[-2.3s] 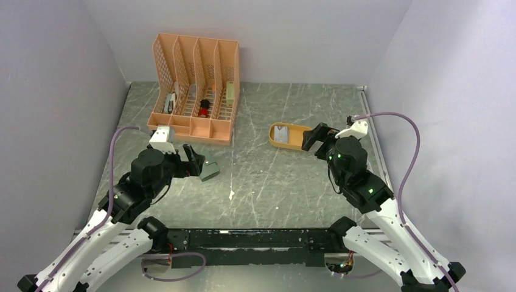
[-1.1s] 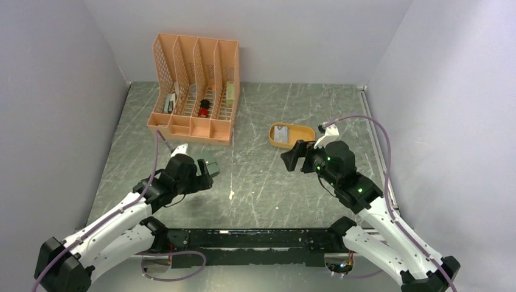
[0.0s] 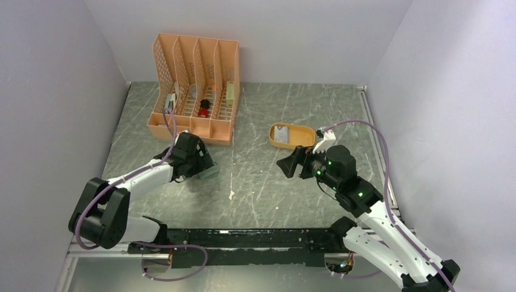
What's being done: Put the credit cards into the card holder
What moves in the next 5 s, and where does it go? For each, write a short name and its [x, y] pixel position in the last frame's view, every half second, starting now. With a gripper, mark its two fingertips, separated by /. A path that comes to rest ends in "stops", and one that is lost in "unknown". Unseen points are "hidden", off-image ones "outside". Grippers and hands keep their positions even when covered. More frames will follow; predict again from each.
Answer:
green card holder: [206, 167] [212, 166] [213, 165] [213, 164] [219, 163] [240, 167] [251, 171] stops
robot's left gripper: [196, 173]/[213, 165] [204, 172]/[214, 168] [209, 183]/[220, 180] [193, 162]/[208, 153] [202, 158]/[216, 151] [229, 168]/[243, 169] [232, 170]/[249, 172] [210, 186]/[227, 185] [211, 194]/[227, 192] [213, 197]/[228, 195] [214, 197]/[229, 195]
robot's right gripper: [278, 161]/[296, 159] [279, 161]/[297, 159] [281, 164]/[300, 162] [282, 164]/[300, 162] [285, 163]/[303, 161] [284, 168]/[302, 165] [276, 172]/[293, 171] [263, 177]/[276, 180] [253, 163]/[265, 166] [250, 179]/[261, 181] [247, 177]/[260, 178]

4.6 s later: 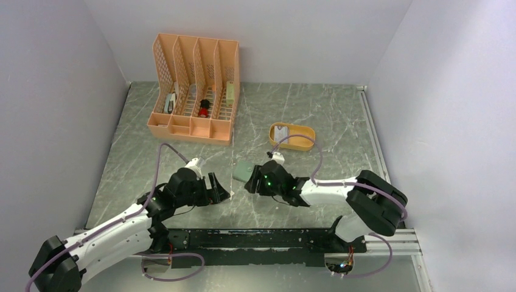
robot's left gripper: [214, 197]/[229, 195] [214, 197]/[229, 195] [214, 195]/[229, 193] [215, 197]/[231, 195] [223, 184]/[239, 182] [233, 180]/[239, 178] stops
robot's right gripper: [246, 186]/[257, 187] [251, 160]/[264, 162] [247, 165]/[261, 164] [245, 178]/[257, 177] [249, 182]/[262, 181] [249, 171]/[259, 170] [241, 175]/[252, 173] [244, 176]/[255, 173] [243, 174]/[252, 171] [247, 172]/[249, 171] [249, 171]/[249, 171]

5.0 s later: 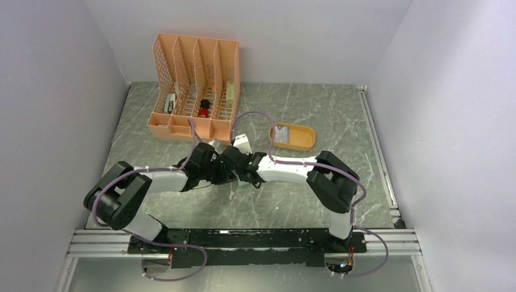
green card holder: [244, 173] [247, 170] [249, 168] [250, 167] stops
robot's left gripper: [235, 179]/[237, 178] [242, 173]/[243, 172] [244, 173]/[244, 173] [244, 172]/[244, 172] stops
robot's right gripper: [249, 171]/[249, 171] [249, 172]/[249, 171] [253, 173]/[254, 173] [251, 170]/[257, 169] [248, 170]/[261, 167] [248, 168]/[256, 166] [251, 166]/[253, 166] [252, 166]/[253, 165] [255, 165]/[256, 165] [268, 165]/[269, 165] [264, 167]/[276, 166]

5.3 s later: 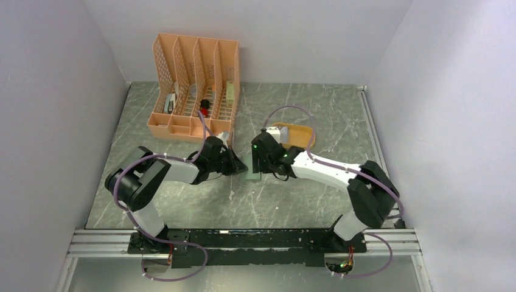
green card holder: [253, 167] [253, 167] [253, 168] [256, 179] [258, 189] [258, 190] [258, 191] [257, 193] [254, 195] [249, 198] [248, 197]
robot's left gripper: [246, 171]/[246, 171] [246, 171]/[246, 171] [246, 171]/[246, 171] [239, 183]/[250, 182] [236, 194]/[250, 195] [247, 190]/[261, 195] [250, 192]/[263, 197] [255, 192]/[260, 194] [245, 197]/[245, 197] [233, 204]/[237, 203] [228, 187]/[242, 187]
robot's right gripper: [255, 167]/[270, 166] [265, 165]/[274, 165] [268, 166]/[269, 166] [266, 172]/[267, 172] [270, 190]/[271, 190] [270, 186]/[270, 186] [270, 184]/[270, 184] [271, 185]/[271, 185] [272, 186]/[272, 186] [269, 191]/[269, 191] [264, 186]/[264, 186]

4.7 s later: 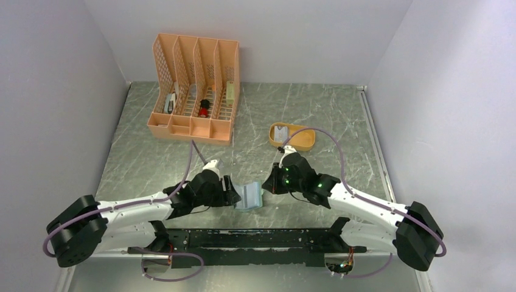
robot's left gripper: [228, 199]/[240, 198] [232, 186]/[245, 186] [240, 196]/[253, 197] [240, 195]/[254, 197] [242, 194]/[252, 195] [245, 192]/[248, 193] [246, 192]/[246, 192] [241, 191]/[241, 191] [230, 192]/[232, 192] [237, 181]/[250, 184] [246, 191]/[259, 194]
robot's right gripper: [264, 186]/[264, 186] [263, 187]/[264, 187] [261, 187]/[261, 187] [260, 187]/[261, 187] [260, 187]/[261, 186] [262, 186]/[262, 186] [268, 189]/[268, 189] [273, 196]/[273, 196] [269, 190]/[269, 190] [266, 187]/[267, 187] [265, 187]/[265, 187]

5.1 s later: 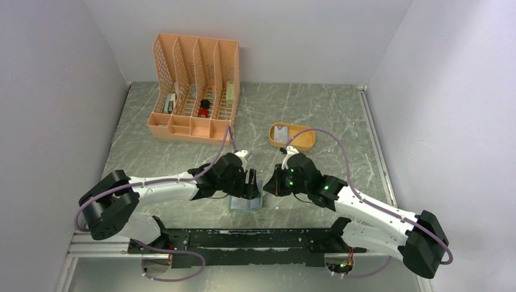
robot's left gripper: [246, 192]/[259, 195] [247, 191]/[258, 195] [245, 190]/[254, 192] [244, 189]/[251, 191] stops
robot's right gripper: [265, 188]/[265, 188] [265, 188]/[265, 188] [265, 188]/[265, 188] [266, 189]/[266, 189] [265, 192]/[275, 191] [255, 192]/[266, 190] [249, 202]/[259, 202] [249, 204]/[260, 205] [257, 205]/[262, 205] [257, 205]/[266, 206] [250, 201]/[262, 203]

